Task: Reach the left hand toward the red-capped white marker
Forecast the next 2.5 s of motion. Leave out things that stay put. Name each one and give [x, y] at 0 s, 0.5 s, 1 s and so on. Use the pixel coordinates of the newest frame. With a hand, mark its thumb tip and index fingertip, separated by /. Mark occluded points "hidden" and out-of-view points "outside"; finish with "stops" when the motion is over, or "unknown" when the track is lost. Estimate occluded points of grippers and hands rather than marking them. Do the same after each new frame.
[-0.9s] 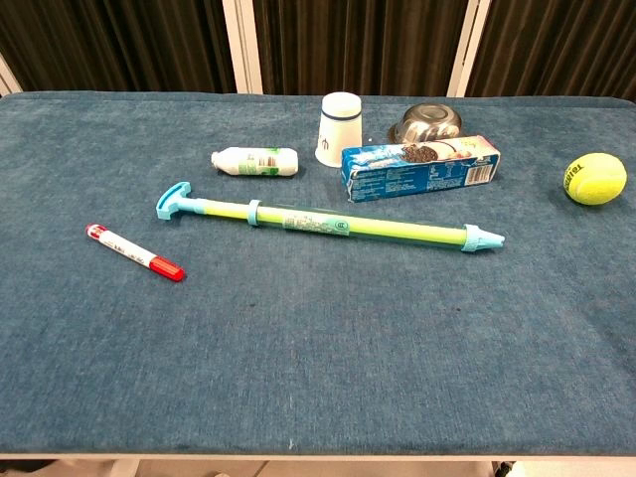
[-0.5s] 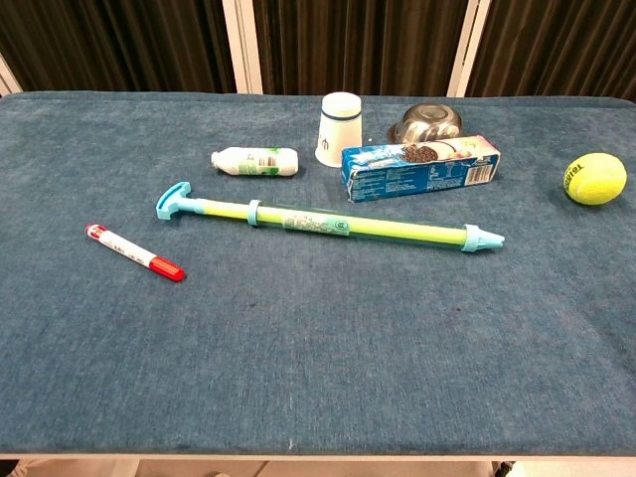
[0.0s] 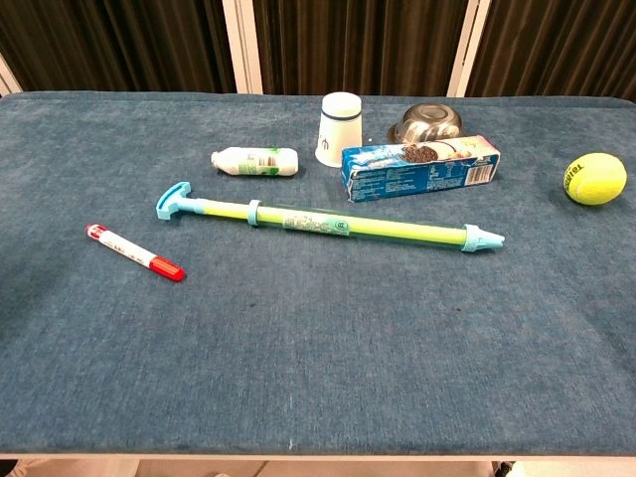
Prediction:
robot hand: outside [104, 279]/[159, 209] [110, 271]/[156, 217] [124, 261]/[152, 232] [132, 257]/[147, 241] [129, 252]/[139, 242]

